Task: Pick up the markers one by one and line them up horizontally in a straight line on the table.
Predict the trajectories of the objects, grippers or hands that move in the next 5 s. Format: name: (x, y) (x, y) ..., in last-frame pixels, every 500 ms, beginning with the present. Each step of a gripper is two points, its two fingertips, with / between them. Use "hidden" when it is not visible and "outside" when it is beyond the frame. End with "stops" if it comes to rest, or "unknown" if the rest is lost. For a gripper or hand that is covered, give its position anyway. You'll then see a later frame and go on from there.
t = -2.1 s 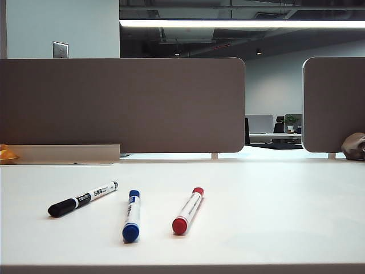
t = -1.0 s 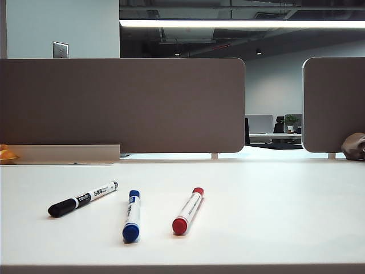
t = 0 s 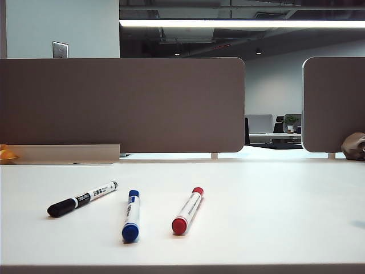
red marker: (189, 211) (189, 211) (189, 211) (189, 211) (189, 211) (189, 211) (187, 211) (174, 211) (175, 209) (191, 200) (185, 200)
robot's left gripper: outside outside (1, 43)/(1, 43) (35, 77)/(35, 77) (42, 86)/(43, 86) (43, 86)/(44, 86) (44, 86)/(44, 85) (41, 87)/(41, 87) (37, 89)/(38, 89) (36, 76)/(36, 76) (34, 72)/(35, 72)
robot's right gripper: outside (239, 77)/(240, 78) (210, 136)/(223, 142) (170, 149)/(193, 157) (194, 170)/(225, 176) (183, 171)/(214, 178) (173, 194)/(205, 201) (159, 202)/(183, 210) (159, 204)/(172, 208) (160, 183)/(170, 186) (161, 185)/(187, 190)

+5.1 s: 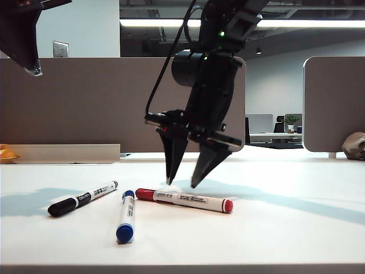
red marker: (184, 200) (185, 200) (185, 200) (185, 200) (185, 200) (185, 200) (185, 200) (180, 196) (160, 180) (149, 174) (140, 172)
robot's left gripper: (34, 72)/(35, 72) (35, 64)/(36, 64) (29, 32)/(29, 32) (22, 25)/(22, 25) (20, 24)/(21, 24) (17, 21)/(17, 21) (12, 24)/(12, 24) (10, 25)/(11, 25) (8, 19)/(9, 19) stops
robot's right gripper: (167, 184)/(191, 189) (210, 148)/(225, 147) (199, 161)/(211, 159) (193, 188)/(206, 184) (187, 195)/(200, 190) (183, 203)/(195, 198) (181, 209)/(189, 205) (175, 206)/(184, 204) (156, 185)/(166, 186) (141, 182)/(150, 184) (130, 170)/(139, 174)

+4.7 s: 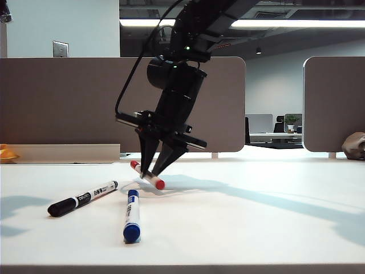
red marker: (148, 175) (136, 171) (127, 173) (126, 181) (129, 184) (131, 185) stops
robot's left gripper: (6, 20)/(6, 19) (6, 19)/(6, 19) (6, 20)/(6, 19) (1, 21)/(2, 21) outside/(0, 22) outside outside outside (29, 24)/(30, 24) (79, 93)/(80, 93) (85, 141)/(88, 140)
robot's right gripper: (139, 178)/(148, 181) (125, 170)/(133, 174) (117, 173)/(126, 178) (116, 185)/(125, 189) (121, 186)/(131, 190) (124, 185)/(137, 191) (120, 182)/(140, 191) (130, 179)/(151, 188) (155, 110)/(174, 118) (206, 20)/(208, 21) outside

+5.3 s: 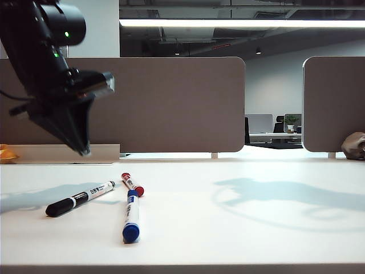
black marker: (80, 199) (80, 199) (80, 199) (80, 199) (80, 199) (80, 198) (79, 198) (82, 196) (83, 187) (81, 171) (84, 161)
robot's left gripper: (87, 156)/(90, 155) (92, 164)/(95, 163) (93, 175)/(96, 174) (84, 191)/(96, 189) (85, 190)/(96, 188) (85, 200)/(97, 198) (88, 201)/(94, 200) (91, 199)/(96, 198) (90, 196)/(95, 194) (86, 165)/(91, 164) (90, 161)/(95, 160)

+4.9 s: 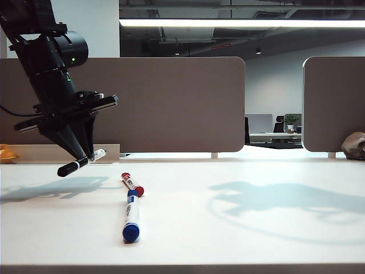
black marker: (82, 163) (89, 155) (88, 152) (89, 149) (89, 148) (90, 148) (92, 147) (95, 145) stops
robot's left gripper: (87, 163)/(92, 162) (93, 155)/(97, 154) (92, 152)/(96, 151) (92, 147)/(97, 146) (92, 147)/(97, 146) (92, 147)/(97, 146) (94, 145)/(98, 144) (95, 144)/(99, 142) stops

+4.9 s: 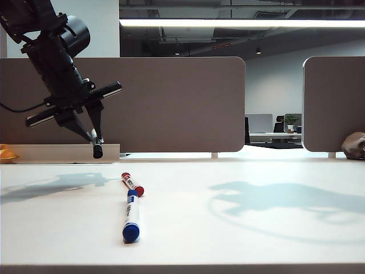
black marker: (96, 144) (96, 144) (96, 144) (99, 143) (110, 118) (122, 99) (126, 105) (126, 111) (126, 111) (126, 111) (129, 130)
robot's left gripper: (96, 143)/(100, 141) (96, 143)/(100, 141) (96, 143)/(100, 141) (95, 153)/(100, 152) (106, 123)/(109, 121) (122, 93)/(125, 91) (124, 106)/(127, 104) (124, 108)/(127, 106) (124, 108)/(127, 106) (124, 108)/(127, 106) (128, 129)/(131, 127)

